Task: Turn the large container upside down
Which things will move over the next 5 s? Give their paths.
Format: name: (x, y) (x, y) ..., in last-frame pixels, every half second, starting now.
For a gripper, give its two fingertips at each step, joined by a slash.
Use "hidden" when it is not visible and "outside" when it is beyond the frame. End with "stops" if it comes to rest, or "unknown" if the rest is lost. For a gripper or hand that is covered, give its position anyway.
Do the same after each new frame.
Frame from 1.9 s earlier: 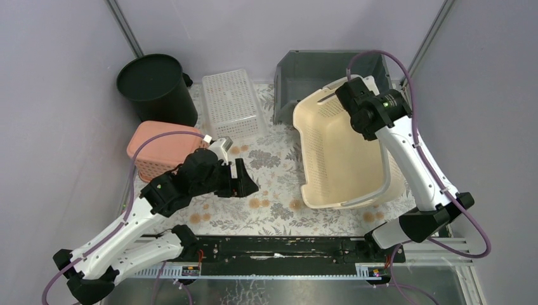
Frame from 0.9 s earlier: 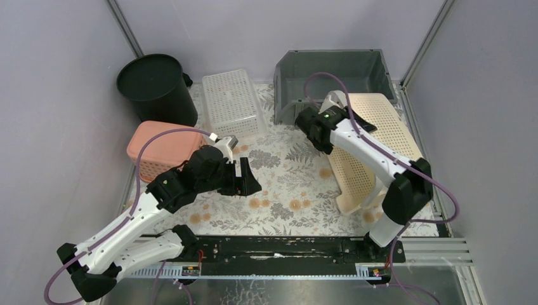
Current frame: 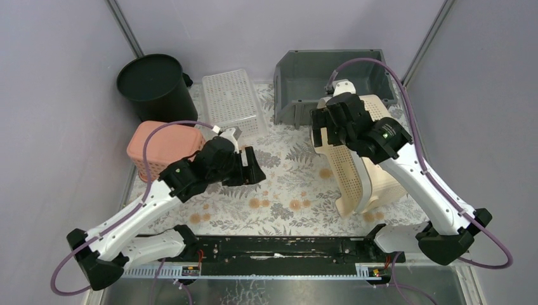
cream perforated basket: (365, 154) (362, 154) (358, 155) (354, 155) (349, 155) (342, 156) (338, 155) (339, 154) (344, 158) stops
robot's left gripper: (244, 177)/(264, 175) (261, 179)/(281, 178) (262, 179)/(282, 177) (273, 175)/(293, 172) (294, 177)/(309, 171) (290, 177)/(303, 170) (288, 176)/(300, 169) (281, 174)/(293, 166) stops
robot's right gripper: (317, 134)/(346, 128) (337, 132)/(365, 132) (325, 136)/(335, 135) (316, 139)/(324, 138) (310, 141)/(318, 141) (294, 148)/(304, 147) (288, 150)/(297, 148) (290, 159)/(301, 157) (293, 162)/(305, 160) (297, 162)/(311, 160) (348, 129)/(373, 132)

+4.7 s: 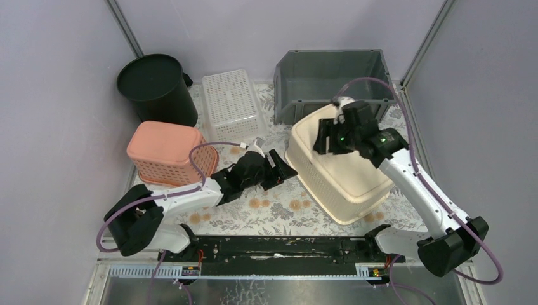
cream perforated basket: (345, 162) (344, 162) (343, 162) (336, 166) (343, 165) (361, 163) (381, 160) (387, 162) (382, 162) (388, 162) (395, 162)
robot's left gripper: (284, 179)/(296, 171) (280, 177)/(295, 169) (276, 177)/(294, 169) (276, 178)/(294, 170) (279, 174)/(299, 167) (295, 167)/(316, 162) (312, 163)/(334, 160) (312, 167)/(333, 165) (303, 168)/(323, 165) (314, 153)/(334, 149) (317, 144)/(336, 139)
robot's right gripper: (314, 147)/(331, 146) (364, 125)/(390, 132) (364, 130)/(386, 140) (356, 136)/(375, 146) (362, 125)/(381, 135) (358, 113)/(375, 122) (356, 113)/(372, 122) (357, 109)/(374, 120) (388, 100)/(408, 114) (408, 114)/(426, 132) (404, 138)/(423, 157)

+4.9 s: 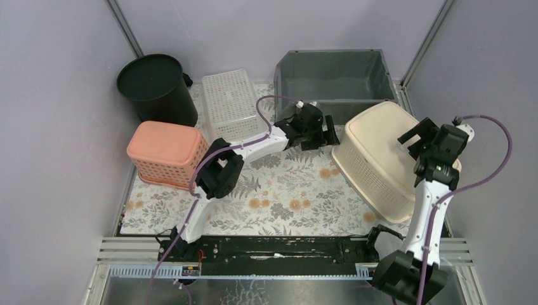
cream perforated basket: (393, 162) (408, 162) (415, 162) stops
large grey bin: (334, 88) (334, 88) (334, 88) (334, 88) (334, 88) (334, 88) (334, 88) (334, 88) (333, 92) (330, 102) (330, 113)
robot's left gripper: (315, 145)/(335, 140) (334, 148)/(353, 144) (347, 159)/(365, 154) (353, 149)/(368, 143) (316, 148)/(333, 143) (260, 157)/(281, 153) (230, 177)/(250, 169) (228, 186)/(247, 177) (230, 187)/(249, 178) (233, 186)/(252, 178) (236, 185)/(255, 177)
robot's right gripper: (405, 135)/(424, 154) (391, 140)/(406, 160) (386, 114)/(398, 131) (343, 96)/(358, 108) (332, 83)/(350, 90) (306, 99)/(325, 100) (292, 93)/(311, 92) (291, 99)/(310, 98) (294, 106)/(313, 104) (301, 120)/(320, 118) (310, 133)/(330, 131)

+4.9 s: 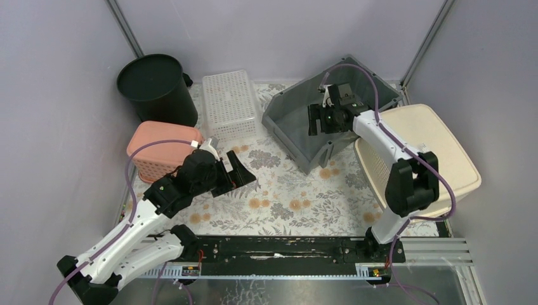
robot's right gripper: (310, 133)/(330, 131) (288, 139)/(304, 131) (285, 145)/(296, 138) (284, 144)/(291, 140) (282, 144)/(291, 138) (276, 153)/(293, 143) (285, 140)/(288, 138) (285, 139)/(290, 136) (284, 140)/(291, 136) (288, 137)/(290, 136) (285, 125)/(288, 123)

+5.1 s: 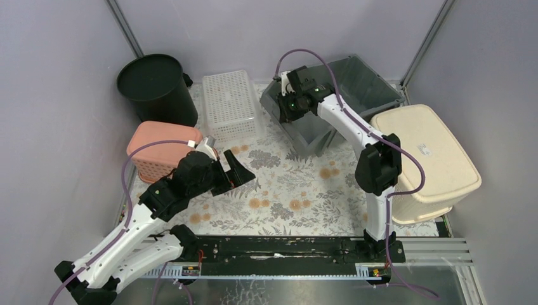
large grey bin: (329, 104) (316, 99) (310, 94) (307, 91) (299, 97) (302, 102) (307, 118) (309, 137) stops
robot's right gripper: (282, 121)/(286, 119) (271, 104)/(275, 103) (270, 90)/(273, 90) (282, 64)/(285, 66) (286, 60)/(287, 63) (296, 64)/(296, 67) (303, 81)/(303, 84) (303, 101)/(303, 103) (302, 101)/(302, 103) (302, 100)/(303, 104) (299, 94)/(301, 100)

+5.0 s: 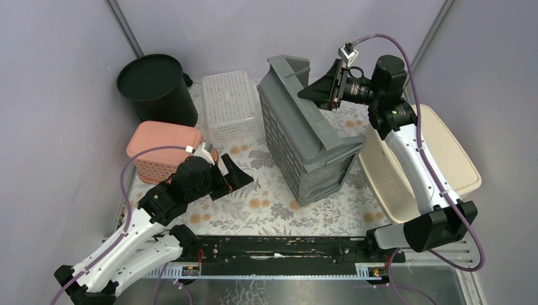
cream perforated basket: (416, 163) (416, 163) (416, 163) (416, 163) (416, 163) (416, 163) (414, 162) (399, 148) (375, 122) (372, 116) (374, 116)
robot's right gripper: (299, 94)/(301, 100) (304, 90)/(308, 97) (315, 86)/(323, 92) (324, 87)/(338, 95) (352, 97)/(375, 107) (380, 103)/(400, 117) (381, 108)/(397, 122) (373, 91)/(381, 99) (361, 64)/(366, 71) (364, 47)/(373, 57) (363, 93)/(375, 101)

